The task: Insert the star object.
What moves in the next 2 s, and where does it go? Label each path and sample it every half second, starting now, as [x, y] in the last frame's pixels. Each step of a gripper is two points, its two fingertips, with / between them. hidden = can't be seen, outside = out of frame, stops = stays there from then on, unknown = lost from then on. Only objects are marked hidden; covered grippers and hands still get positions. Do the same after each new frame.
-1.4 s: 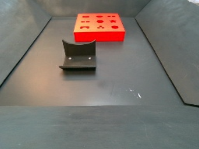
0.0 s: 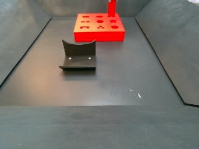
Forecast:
red star peg: [112, 6] [113, 9] [115, 12] [112, 13] [112, 16]
robot gripper: [109, 2]/[117, 1] [111, 6]/[118, 5] [113, 9]/[120, 8] [109, 11]/[116, 10] [109, 15]/[116, 14]

